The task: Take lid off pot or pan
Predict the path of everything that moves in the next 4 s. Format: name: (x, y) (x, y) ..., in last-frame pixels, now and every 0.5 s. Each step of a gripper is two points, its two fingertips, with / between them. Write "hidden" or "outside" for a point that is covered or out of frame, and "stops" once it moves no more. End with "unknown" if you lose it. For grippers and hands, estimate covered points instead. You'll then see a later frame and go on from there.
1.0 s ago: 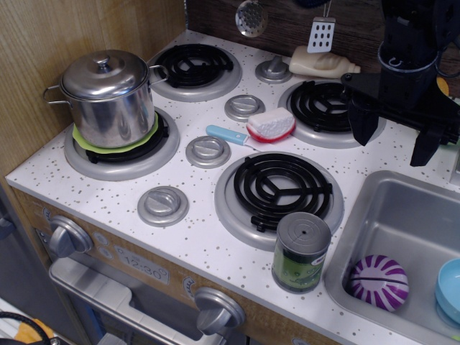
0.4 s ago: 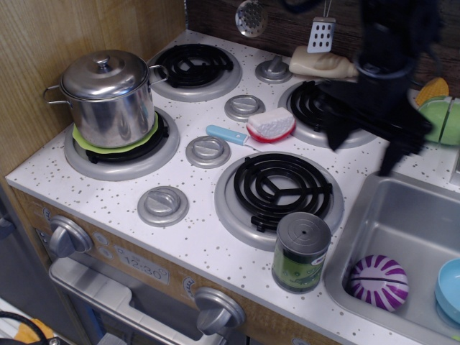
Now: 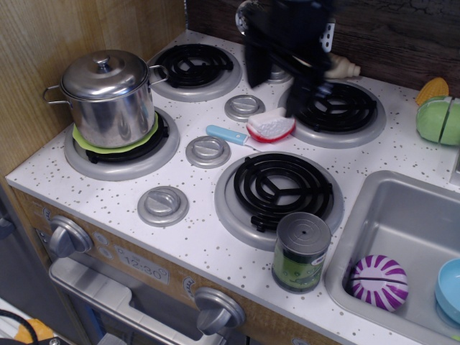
steel pot lid: (104, 74) (104, 74) (104, 74) (105, 75) (104, 73) (107, 68) (124, 42) (194, 70) (268, 141)
black robot gripper: (253, 88)/(291, 117) (150, 52)/(175, 79) (101, 27)/(114, 52) (99, 56)/(108, 71) (103, 65)/(106, 75) (106, 60)/(110, 70) (121, 31)/(126, 42) (191, 60)/(198, 70) (263, 134)/(275, 144)

